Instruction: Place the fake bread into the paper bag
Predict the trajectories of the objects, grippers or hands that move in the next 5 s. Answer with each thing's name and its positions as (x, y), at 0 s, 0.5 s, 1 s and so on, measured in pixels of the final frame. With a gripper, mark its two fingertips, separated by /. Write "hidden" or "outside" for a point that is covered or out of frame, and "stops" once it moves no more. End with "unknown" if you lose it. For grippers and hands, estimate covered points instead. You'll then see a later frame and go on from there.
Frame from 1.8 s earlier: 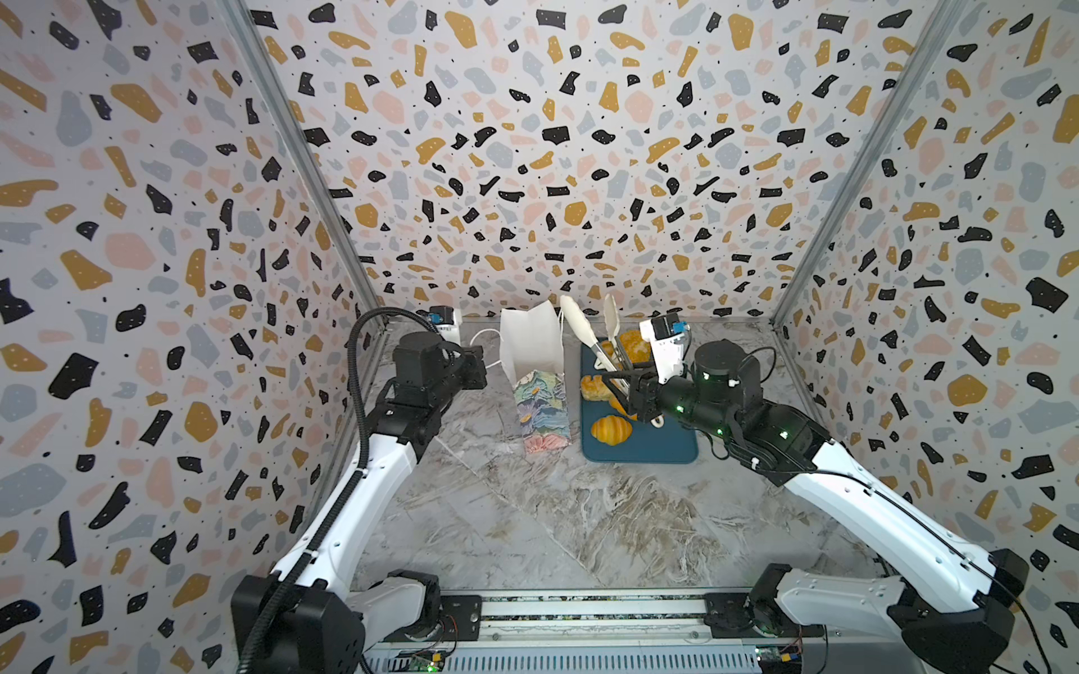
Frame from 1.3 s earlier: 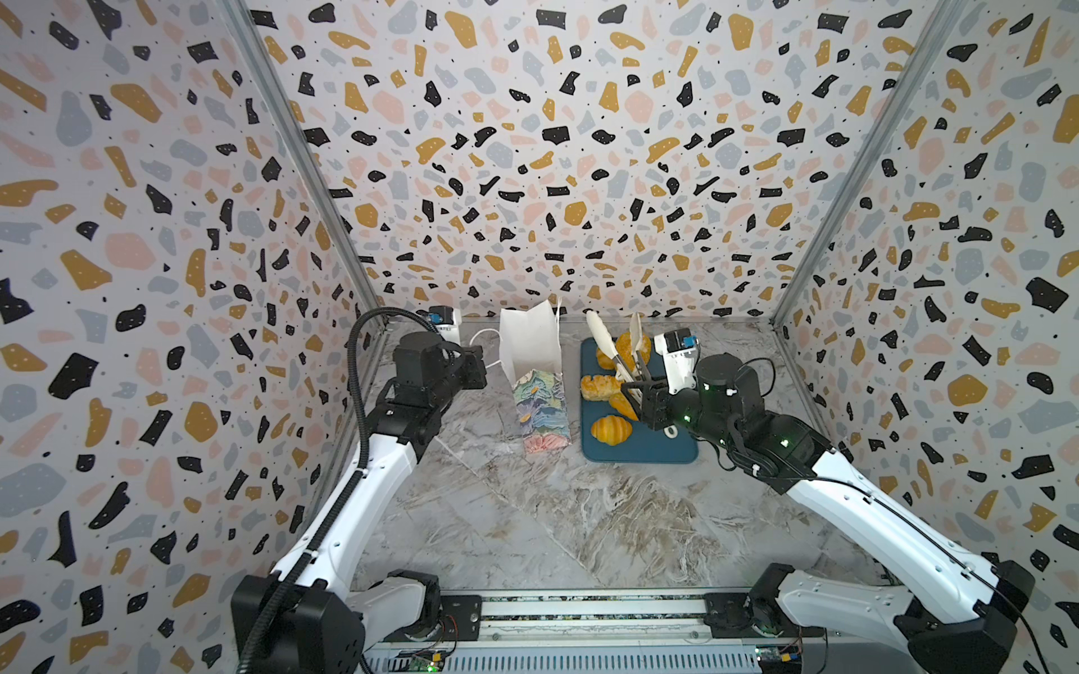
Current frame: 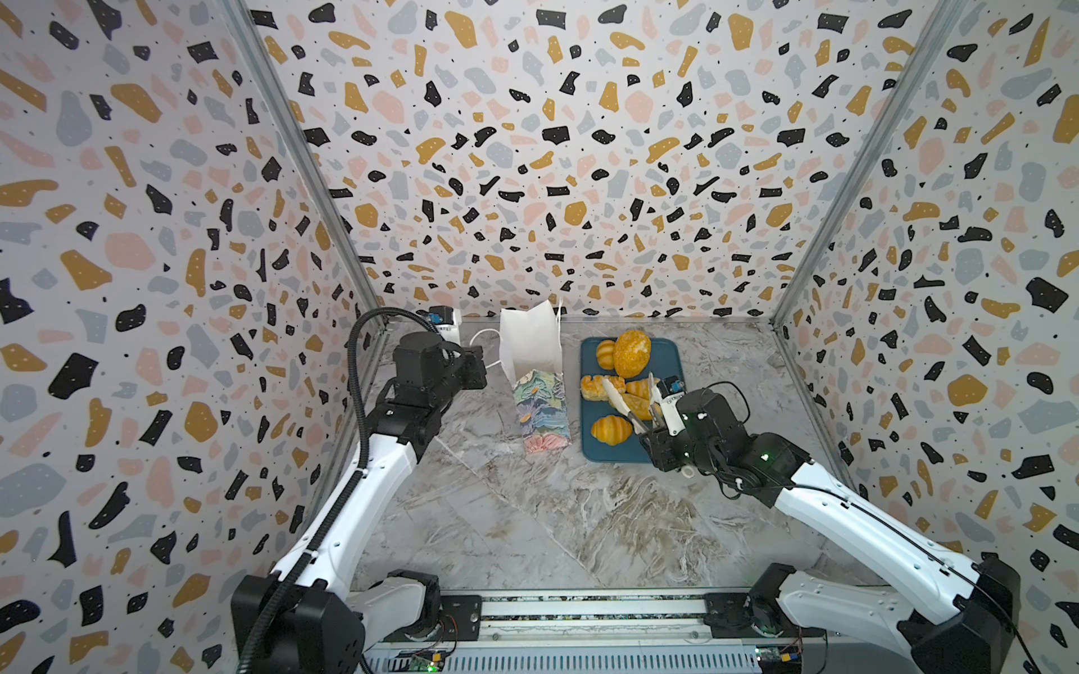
round striped bun: (612, 430) (612, 430) (612, 430) (612, 430) (612, 430) (612, 430) (611, 429) (608, 428) (606, 423) (608, 415) (616, 405)
white-tipped tongs: (647, 423) (646, 438) (643, 451) (640, 457) (638, 461) (633, 463) (629, 460) (627, 457) (627, 452) (631, 444) (639, 434)
right gripper: (641, 438)/(666, 430) (642, 452)/(666, 444) (637, 464)/(661, 455) (633, 471)/(656, 461) (630, 474)/(653, 463) (625, 474)/(648, 463) (620, 469)/(643, 460) (619, 466)/(640, 457) (619, 461)/(639, 453) (622, 454)/(642, 446) (631, 444)/(651, 435)

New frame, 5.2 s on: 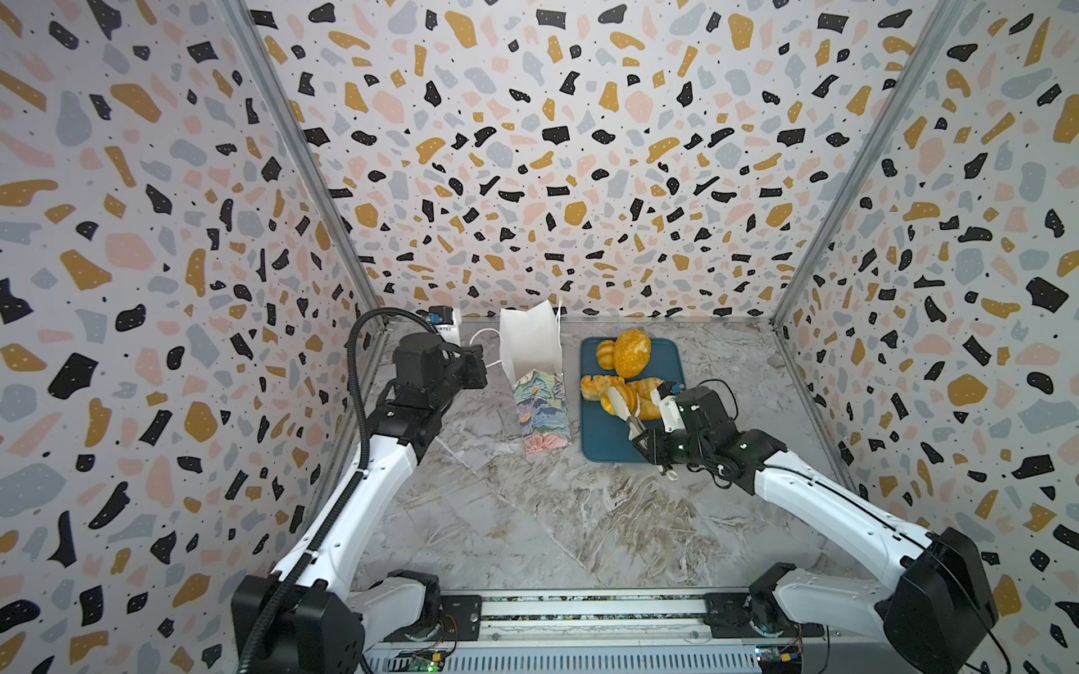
round striped bun: (619, 401) (622, 389) (619, 347) (613, 322) (598, 307) (571, 302) (534, 310) (533, 331) (537, 358) hidden hidden
white-tipped tongs: (642, 430) (646, 420) (644, 384) (640, 363) (627, 352) (605, 349) (572, 355) (566, 368) (572, 371) (573, 367) (599, 361)
right gripper: (634, 440)/(654, 431) (637, 430)/(658, 421) (634, 394)/(656, 388) (631, 376)/(653, 369) (620, 366)/(643, 359) (599, 363)/(622, 356) (566, 372)/(590, 362) (561, 385)/(584, 373) (563, 388)/(590, 373) (563, 386)/(592, 371) (587, 382)/(619, 374)

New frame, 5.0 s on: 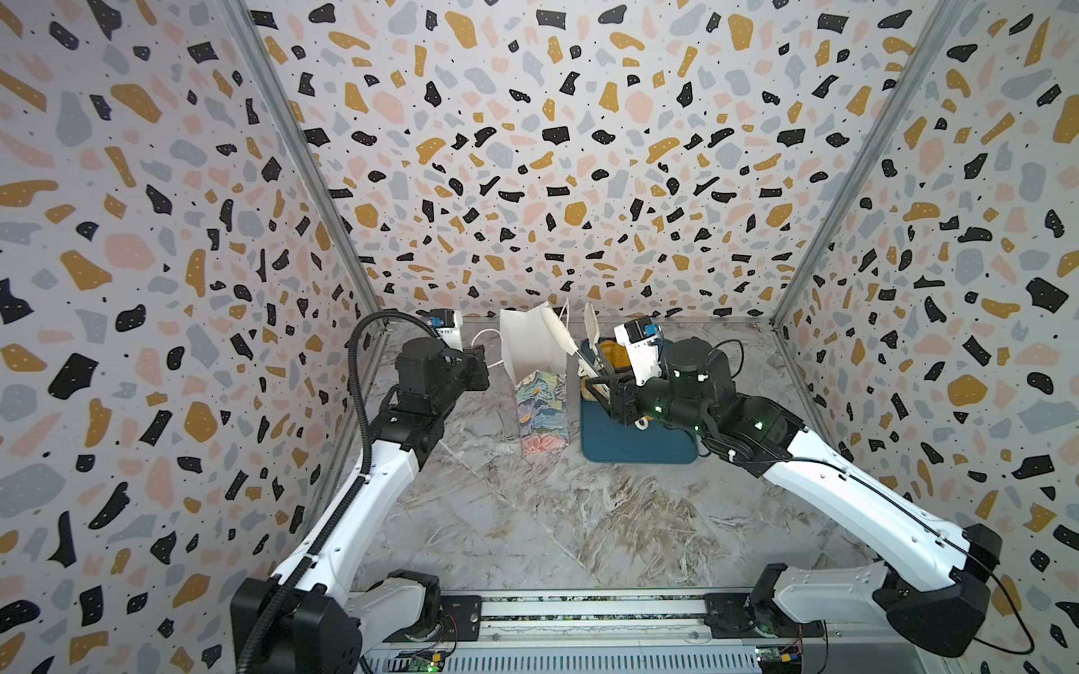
white-tipped tongs: (599, 361) (618, 365) (644, 384) (659, 389) (665, 385) (668, 376) (664, 370) (659, 371) (652, 367) stops
right gripper: (587, 382)/(619, 374) (609, 388)/(640, 380) (634, 403)/(663, 396) (651, 406)/(678, 399) (656, 400)/(681, 393) (658, 388)/(682, 382) (655, 380)/(676, 371) (651, 378)/(668, 366) (645, 373)/(662, 361) stops

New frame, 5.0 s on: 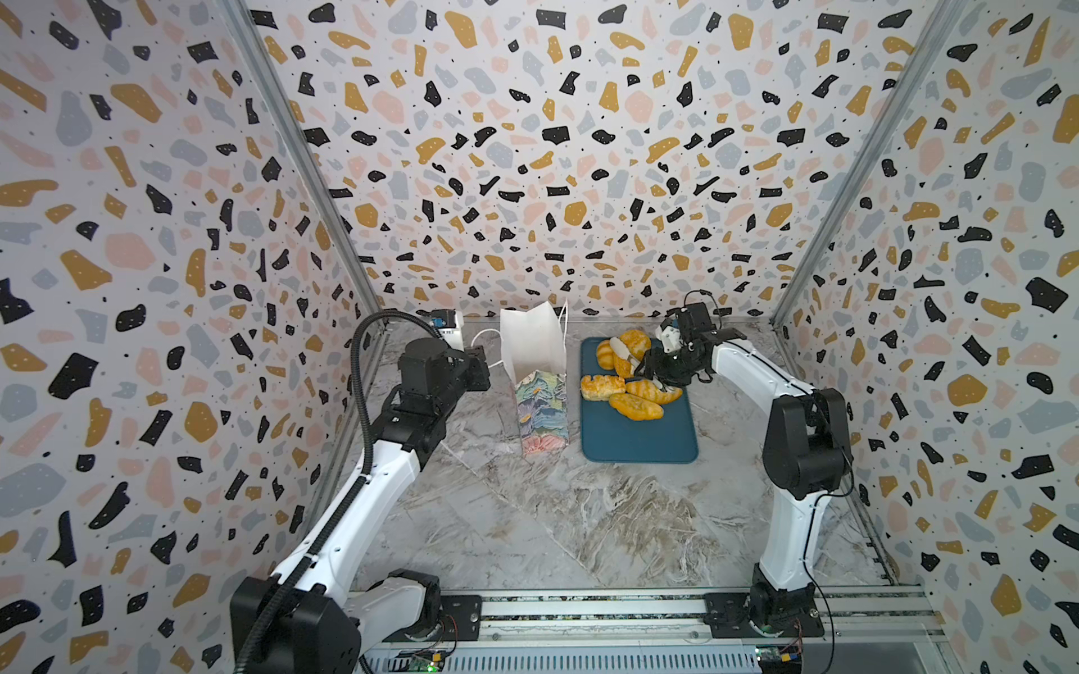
large golden loaf: (632, 352) (632, 352) (637, 356) (644, 362) (649, 362) (654, 360) (659, 354) (657, 348) (648, 344) (641, 331) (627, 312)
white-tipped tongs: (646, 366) (646, 367) (649, 372) (653, 381) (657, 385) (662, 388) (667, 387) (666, 385) (660, 383) (653, 374) (640, 357)
right gripper: (639, 371)/(654, 361) (639, 372)/(653, 362) (642, 378)/(656, 368) (646, 388)/(661, 378) (650, 393)/(666, 385) (653, 395)/(671, 388) (657, 394)/(677, 389) (656, 394)/(676, 389) (650, 393)/(670, 388) (643, 385)/(664, 380) (632, 371)/(654, 365)

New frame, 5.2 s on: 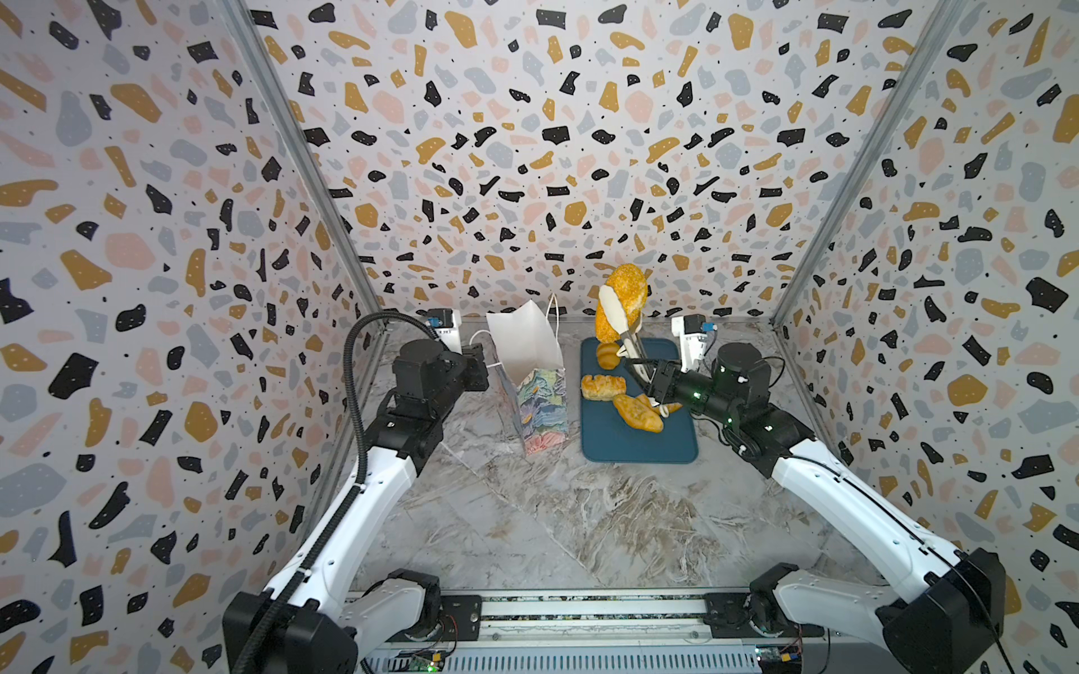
large golden loaf: (620, 303) (602, 288) (565, 285) (531, 288) (508, 299) (517, 312) (525, 324) (526, 362) hidden hidden hidden
white-tipped tongs: (634, 350) (617, 340) (583, 337) (554, 340) (534, 347) (540, 353) (542, 356) (548, 355) (563, 354) (592, 357) (622, 366)
right gripper: (627, 366)/(649, 359) (609, 354)/(632, 349) (577, 352)/(600, 345) (548, 357)/(572, 348) (531, 364)/(553, 353) (537, 371)/(559, 357) (542, 374)/(562, 359) (544, 370)/(568, 355) (555, 370)/(583, 357) (581, 377)/(611, 367) (612, 387)/(642, 379)

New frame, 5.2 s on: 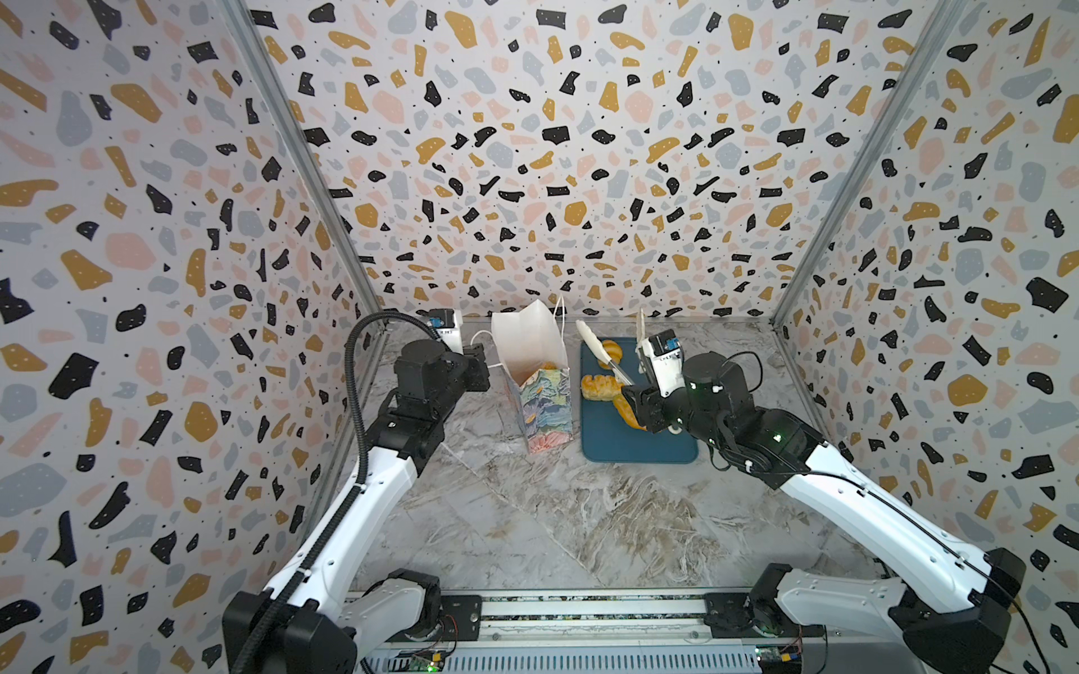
white-tipped tongs: (632, 369) (646, 386) (654, 402) (649, 418) (649, 432) (649, 439) (649, 438) (649, 434) stops
right gripper: (622, 391)/(652, 382) (635, 408)/(665, 400) (645, 422)/(672, 414) (646, 437)/(671, 426) (646, 446)/(669, 433) (646, 453)/(667, 436) (644, 453)/(664, 435) (642, 447)/(662, 431) (641, 444)/(660, 430) stops

